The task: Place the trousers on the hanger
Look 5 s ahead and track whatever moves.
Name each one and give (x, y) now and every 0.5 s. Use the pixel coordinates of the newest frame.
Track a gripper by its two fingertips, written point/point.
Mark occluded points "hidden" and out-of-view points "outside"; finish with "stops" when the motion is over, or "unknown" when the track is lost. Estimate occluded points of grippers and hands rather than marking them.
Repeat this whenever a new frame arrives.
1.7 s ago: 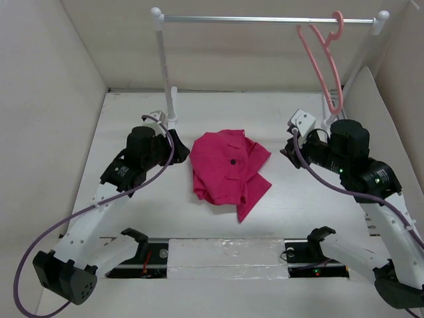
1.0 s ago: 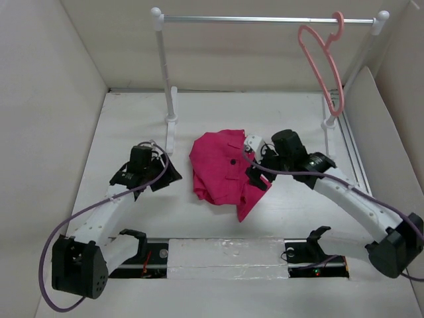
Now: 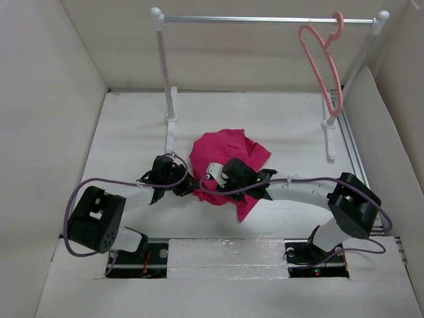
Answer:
magenta trousers: (229, 170) (213, 163) (205, 174) (222, 196) (231, 205) (232, 203) (231, 202) (236, 194) (233, 181) (214, 169) (200, 168)
robot's left gripper: (197, 188)/(201, 185) (180, 130)/(182, 129) (123, 98)/(146, 89) (157, 187)/(177, 180) (161, 205)/(176, 193) (167, 204)/(168, 203) (155, 198)/(169, 179) (161, 213)/(171, 197) (163, 185)/(164, 183) (101, 90)/(103, 88) (139, 141)/(156, 133)
robot's right gripper: (229, 195)/(231, 190) (233, 137)/(233, 137) (285, 121)/(285, 121) (325, 165)/(325, 165) (309, 154)/(309, 154) (304, 150)/(304, 150) (301, 145)/(301, 145) (311, 131)/(311, 131) (305, 135)/(305, 135) (335, 102)/(335, 102) (305, 178)/(305, 178)

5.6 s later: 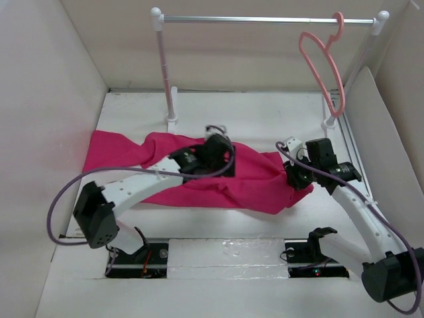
magenta trousers: (195, 172) (188, 175) (188, 178) (188, 180) (204, 179) (232, 175) (233, 178) (233, 178) (233, 178) (232, 178) (226, 178)
pink plastic hanger: (326, 66) (325, 63) (326, 65) (326, 65) (327, 63) (326, 60) (323, 61) (325, 63) (324, 63) (319, 60) (320, 61)
robot's left gripper: (211, 169)/(233, 171) (224, 204)/(248, 207) (224, 207)/(226, 207) (215, 216)/(217, 216) (223, 205)/(225, 205) (220, 178)/(247, 181) (119, 171)/(132, 152) (117, 162)/(124, 147) (113, 178)/(121, 160) (113, 171)/(115, 165) (98, 141)/(99, 139)
robot's right gripper: (287, 182)/(290, 180) (261, 213)/(268, 200) (278, 174)/(294, 167) (263, 183)/(276, 180) (285, 172)/(285, 172) (312, 133)/(332, 134) (266, 170)/(266, 170) (238, 194)/(239, 192) (232, 193)/(233, 190) (232, 195)/(233, 192) (239, 197)/(243, 189)

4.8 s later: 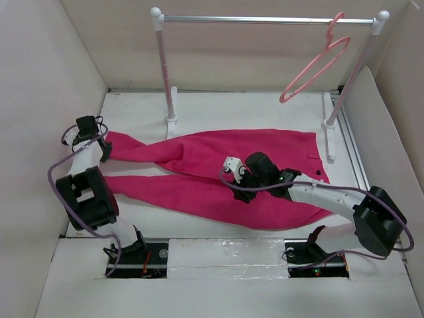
magenta trousers: (232, 178) (213, 176) (225, 180) (225, 180) (225, 181) (253, 169) (252, 169) (252, 169) (251, 168) (241, 169) (240, 170)
pink plastic hanger: (319, 60) (320, 62) (321, 62) (322, 63) (324, 64) (327, 66) (318, 63) stops
robot's left gripper: (106, 156)/(107, 154) (92, 132)/(93, 130) (105, 129)/(116, 116) (136, 137)/(153, 124) (141, 158)/(159, 146) (138, 160)/(155, 148) (120, 171)/(134, 154) (127, 197)/(136, 180) (129, 172)/(130, 170) (115, 170)/(117, 168) (118, 139)/(138, 128)
robot's right gripper: (234, 197)/(238, 189) (247, 190)/(253, 179) (265, 169)/(276, 159) (306, 160)/(324, 160) (305, 156)/(305, 156) (342, 132)/(356, 138) (276, 168)/(276, 168) (252, 196)/(259, 188) (252, 197)/(262, 186) (259, 189)/(271, 179) (258, 173)/(269, 163)

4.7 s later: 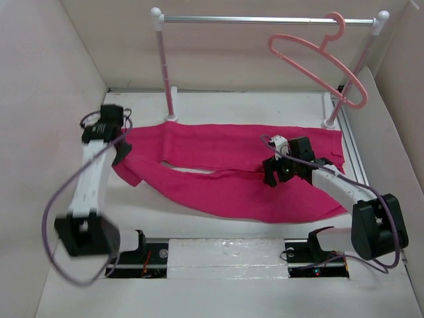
magenta trousers: (240, 170) (240, 170) (240, 170) (240, 170) (239, 170) (238, 167) (231, 169) stops
robot's left gripper: (118, 161)/(124, 155) (117, 145)/(120, 143) (139, 198)/(142, 191) (132, 198)/(134, 182) (127, 191)/(128, 189) (100, 156)/(102, 154) (88, 174)/(100, 157) (114, 179)/(121, 171) (120, 190)/(127, 178) (126, 182)/(127, 181) (108, 157)/(109, 156)
robot's right gripper: (263, 181)/(276, 173) (254, 177)/(254, 177) (257, 183)/(257, 183) (258, 187)/(258, 187) (264, 183)/(264, 183) (273, 182)/(282, 176) (272, 183)/(278, 178) (273, 181)/(273, 181) (262, 189)/(271, 181) (259, 192)/(264, 187) (271, 174)/(271, 174)

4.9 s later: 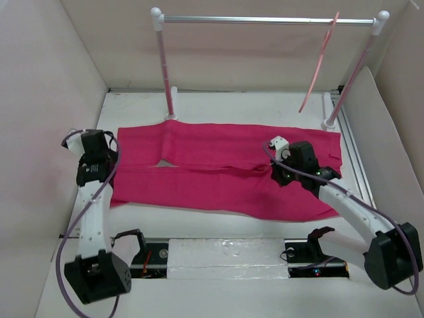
magenta trousers: (229, 170) (228, 167) (226, 163) (223, 160) (223, 160) (223, 160) (226, 160) (232, 161) (235, 162) (235, 162) (238, 159)
robot's left gripper: (109, 158)/(110, 156) (123, 189)/(130, 179) (127, 169)/(132, 162) (107, 180)/(111, 171) (98, 208)/(99, 193) (101, 194)/(101, 191) (100, 166)/(101, 164) (114, 143)/(116, 141) (128, 134)/(130, 132) (129, 131)/(130, 129) (110, 115)/(111, 113)
robot's right gripper: (271, 177)/(271, 177) (260, 191)/(271, 182) (255, 175)/(266, 170) (255, 171)/(261, 167) (256, 182)/(261, 178) (251, 188)/(256, 184) (258, 190)/(268, 183) (302, 173)/(302, 173) (346, 200)/(355, 208) (331, 202)/(334, 205) (379, 174)/(379, 174)

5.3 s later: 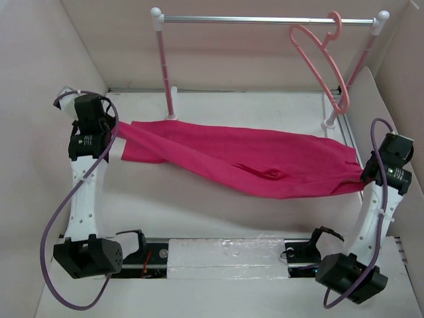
magenta trousers: (240, 157) (240, 154) (237, 146) (237, 145) (237, 145) (237, 145) (236, 145) (235, 147) (232, 157) (230, 166) (229, 168)
robot's left gripper: (103, 120)/(105, 118) (102, 138)/(103, 136) (119, 134)/(121, 134) (106, 134)/(124, 123) (135, 161)/(150, 148) (127, 157)/(134, 149) (128, 139)/(134, 132) (130, 151)/(137, 145) (122, 168)/(129, 162) (106, 158)/(113, 151) (119, 159)/(125, 153)
robot's right gripper: (376, 182)/(376, 182) (364, 160)/(364, 160) (351, 135)/(351, 135) (345, 130)/(360, 137) (301, 165)/(315, 169) (282, 168)/(291, 170) (266, 168)/(280, 167) (270, 162)/(270, 162) (274, 188)/(274, 188) (269, 176)/(272, 175) (208, 154)/(211, 147)

